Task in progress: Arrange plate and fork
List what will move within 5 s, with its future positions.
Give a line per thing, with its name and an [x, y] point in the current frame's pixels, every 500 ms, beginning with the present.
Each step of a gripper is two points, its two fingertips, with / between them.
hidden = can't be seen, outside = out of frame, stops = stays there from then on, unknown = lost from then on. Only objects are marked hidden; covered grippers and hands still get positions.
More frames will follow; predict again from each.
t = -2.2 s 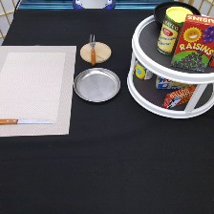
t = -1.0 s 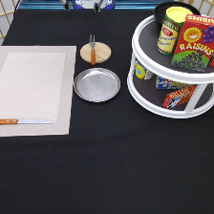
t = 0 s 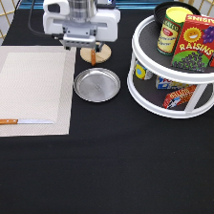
round metal plate: [97, 85] [97, 85] [97, 85] [97, 85] [94, 86] [84, 86] [70, 85] [57, 84] [46, 84] [34, 84] [30, 84]
gripper: [70, 51]/[96, 53] [75, 68]/[99, 69] [80, 78]/[103, 79] [83, 85]/[105, 85] [79, 89]/[101, 89] [68, 90]/[90, 89] [54, 89]/[76, 88] [42, 87]/[64, 86] [31, 85]/[53, 86] [20, 85]/[42, 87] [14, 86]/[36, 88]

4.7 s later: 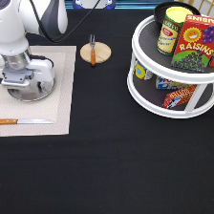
gripper: [17, 86]/[39, 88] [14, 86]/[37, 88] [13, 81]/[38, 82] [22, 68]/[48, 69] [43, 60]/[68, 61] [61, 51]/[85, 51] [74, 44]/[96, 43] [83, 44]/[104, 43] [84, 48]/[104, 47] [83, 52]/[103, 50] [83, 54]/[102, 52]

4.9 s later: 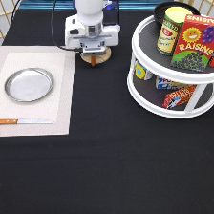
fork with wooden handle: [93, 50] [94, 50] [92, 50] [86, 47] [79, 41] [72, 39] [66, 38] [57, 39] [47, 42] [37, 47] [32, 50]
round wooden coaster: [96, 52] [98, 53] stops
gripper: [83, 54]/[102, 52] [84, 54]/[100, 53] [87, 54]/[92, 53] [84, 48]/[87, 48] [74, 44]/[78, 44] [71, 42]/[73, 43] [64, 41]/[66, 42] [54, 40]/[56, 42] [45, 43]/[47, 45] [34, 48]/[35, 50] [31, 51]/[32, 53]

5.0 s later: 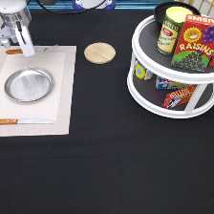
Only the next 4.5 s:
fork with wooden handle: [32, 50] [34, 51] [37, 53] [37, 54] stops
gripper: [31, 51]/[32, 53] [33, 51]/[33, 53] [35, 54]/[35, 56] [36, 55]/[36, 57] [36, 53]/[36, 57] [35, 43]/[33, 55] [31, 29]/[29, 40] [31, 30]/[29, 41] stops

